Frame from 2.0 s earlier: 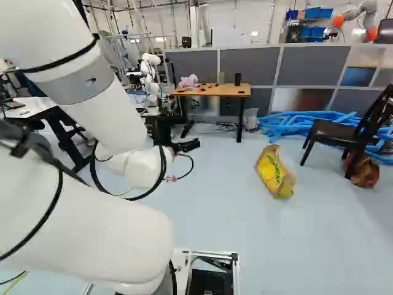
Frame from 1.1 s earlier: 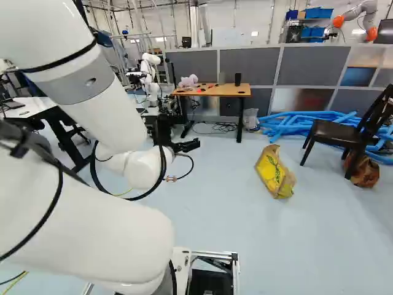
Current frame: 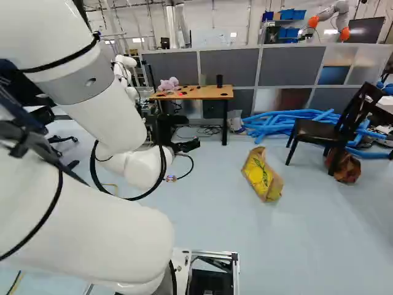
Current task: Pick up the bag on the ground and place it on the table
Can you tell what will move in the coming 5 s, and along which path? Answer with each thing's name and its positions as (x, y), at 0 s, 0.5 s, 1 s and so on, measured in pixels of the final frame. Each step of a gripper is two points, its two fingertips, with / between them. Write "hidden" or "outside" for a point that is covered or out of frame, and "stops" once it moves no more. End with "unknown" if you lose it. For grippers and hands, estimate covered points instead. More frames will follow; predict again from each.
yellow and brown shopping bag: (262, 175) (248, 180) (240, 187) (235, 199) (216, 209) (207, 217) (200, 225) stops
black robot gripper: (174, 147)/(199, 143) (174, 147)/(199, 143) (174, 147)/(199, 143) (174, 147)/(199, 143) (174, 147)/(199, 143) (174, 147)/(199, 143) (174, 147)/(199, 143) (174, 149)/(200, 144) (172, 155)/(201, 150) (170, 161)/(201, 156) (169, 166)/(201, 160)

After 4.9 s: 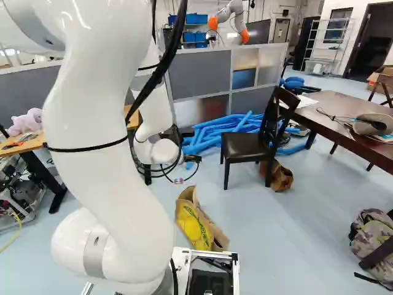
black robot gripper: (169, 165)/(201, 159) (168, 171)/(200, 165) (168, 178)/(201, 171) (170, 186)/(202, 177) (174, 193)/(205, 184) (176, 197)/(206, 188) (179, 201)/(207, 192) (181, 204)/(208, 195) (183, 209)/(207, 198) (185, 214)/(206, 201) (186, 218)/(206, 204)

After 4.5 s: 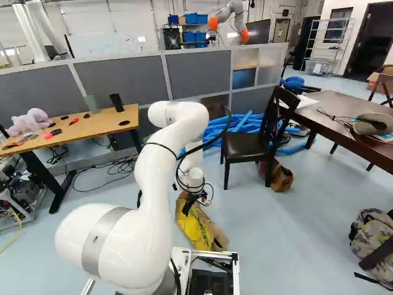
yellow and brown shopping bag: (200, 225) (200, 226) (200, 226) (200, 227) (200, 227) (201, 225) (202, 222) (204, 218) (204, 214) (204, 210) (204, 206)
black robot gripper: (185, 214)/(206, 201) (186, 218)/(206, 204) (186, 221)/(206, 207) (190, 220)/(203, 210) (194, 217)/(199, 214) (195, 214)/(199, 212) (196, 210)/(199, 208) (196, 206)/(199, 204) (197, 201)/(200, 199) (197, 196)/(200, 194) (197, 191)/(200, 190)

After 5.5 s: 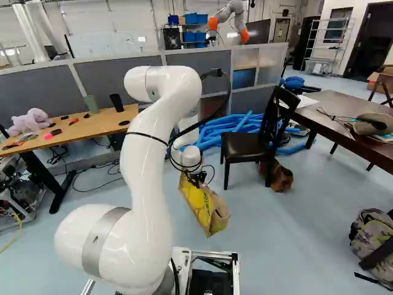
yellow and brown shopping bag: (204, 202) (203, 201) (203, 198) (203, 193) (203, 186) (203, 180) (199, 176) (192, 171) (185, 167) (181, 161) (180, 156)
black robot gripper: (197, 188)/(200, 186) (197, 186)/(200, 184) (196, 184)/(199, 182) (196, 178)/(199, 176) (196, 171)/(199, 169) (195, 166)/(198, 164) (191, 162)/(194, 160) (185, 156)/(188, 155) (179, 151)/(182, 150) (176, 145)/(179, 144) (174, 141)/(177, 139)

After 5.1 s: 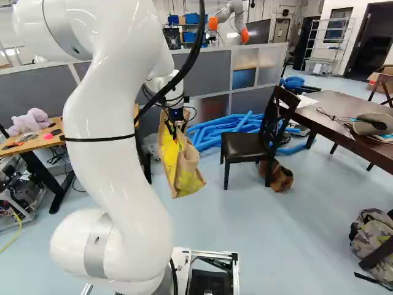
yellow and brown shopping bag: (179, 155) (183, 149) (184, 142) (183, 138) (182, 133) (181, 127) (181, 119) (181, 113) stops
black robot gripper: (174, 140)/(177, 139) (176, 134)/(179, 133) (177, 128)/(180, 127) (176, 123)/(179, 122) (174, 117)/(177, 116) (173, 111)/(176, 110) (173, 103)/(176, 102) (172, 97)/(175, 96) stops

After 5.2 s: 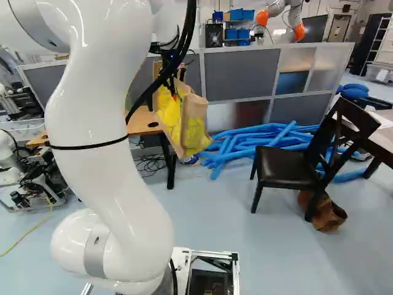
yellow and brown shopping bag: (181, 112) (181, 112) (182, 112) (181, 112) (180, 112) (180, 112) (181, 112) (183, 110) (187, 109) stops
black robot gripper: (172, 96)/(175, 95) (172, 96)/(175, 95) (172, 96)/(175, 95) (172, 96)/(175, 95) (172, 96)/(175, 95) (172, 96)/(175, 95) (173, 96)/(176, 95) (175, 95)/(178, 94) (179, 94)/(182, 93) stops

